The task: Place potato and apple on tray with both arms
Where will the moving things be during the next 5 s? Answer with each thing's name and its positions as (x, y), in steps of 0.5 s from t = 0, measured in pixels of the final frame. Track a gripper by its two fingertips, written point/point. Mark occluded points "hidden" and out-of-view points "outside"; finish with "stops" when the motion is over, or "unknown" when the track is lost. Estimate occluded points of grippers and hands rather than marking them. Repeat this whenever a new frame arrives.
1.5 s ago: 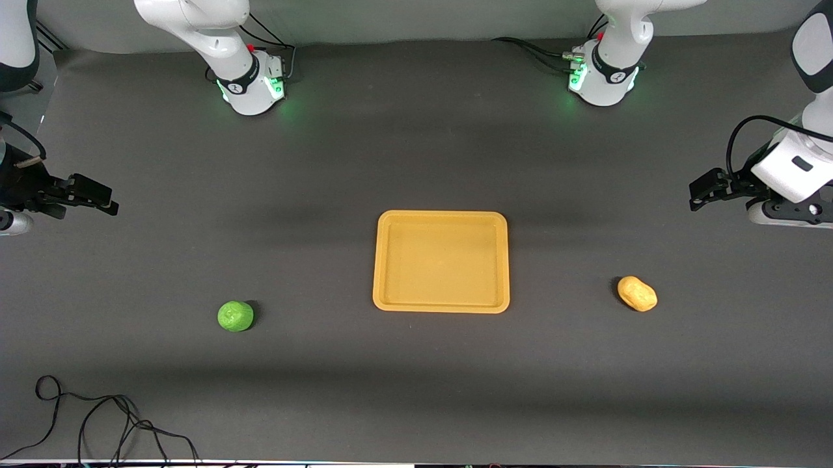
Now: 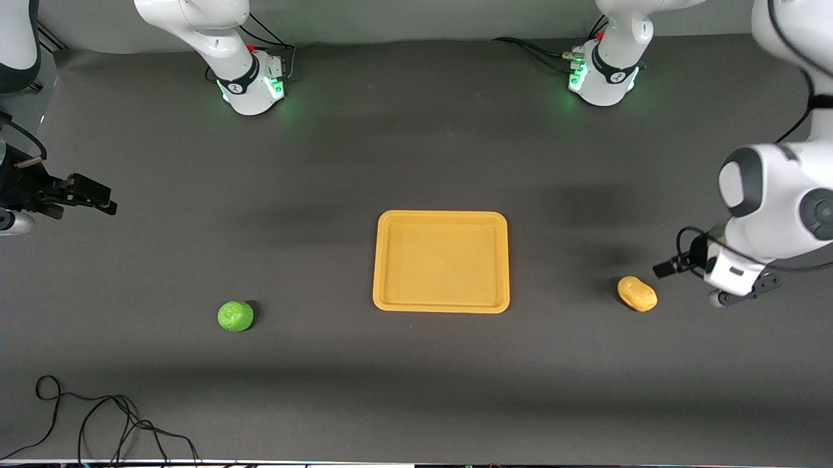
yellow potato: (636, 294) (636, 294) (636, 294) (617, 278) (533, 249) hidden hidden hidden (485, 264) stops
green apple: (236, 316) (236, 316) (236, 316) (236, 316) (236, 316) (236, 316) (236, 316) (236, 316) (236, 316) (230, 318) (186, 292)
robot's left gripper: (656, 275)/(690, 261) (632, 295)/(658, 278) (628, 303)/(647, 291) (616, 291)/(639, 281) (521, 270)/(546, 267) (473, 248)/(496, 252) (468, 258)/(491, 263) (470, 263)/(493, 265) (470, 272)/(505, 272) (556, 251)/(601, 250) (671, 232)/(723, 234)
robot's right gripper: (64, 214)/(113, 211) (64, 215)/(113, 210) (64, 215)/(113, 210) (69, 216)/(119, 211) (89, 247)/(141, 238) (119, 285)/(167, 276) (179, 322)/(219, 316) (206, 315)/(241, 310) (215, 318)/(249, 314) (216, 322)/(243, 319) (169, 306)/(200, 301)

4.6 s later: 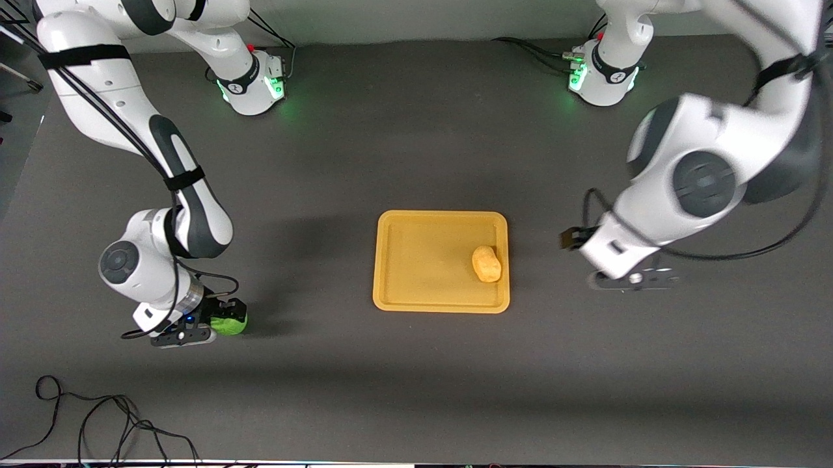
green apple: (229, 319) (181, 288) (227, 254) (314, 244) (369, 254) (424, 264) (435, 269) stops
robot's left gripper: (570, 247)/(617, 246) (680, 232)/(732, 233) (682, 230)/(732, 231) (690, 226)/(741, 229) (698, 211)/(749, 217) (691, 209)/(742, 213) stops
robot's right gripper: (215, 322)/(241, 319) (160, 300)/(193, 295) (189, 263)/(224, 259) (343, 220)/(379, 221) (417, 245)/(447, 247) (420, 265)/(447, 267) (420, 270)/(449, 272) (405, 256)/(444, 260) (310, 218)/(359, 224) (160, 202)/(213, 204) (72, 203)/(123, 202)

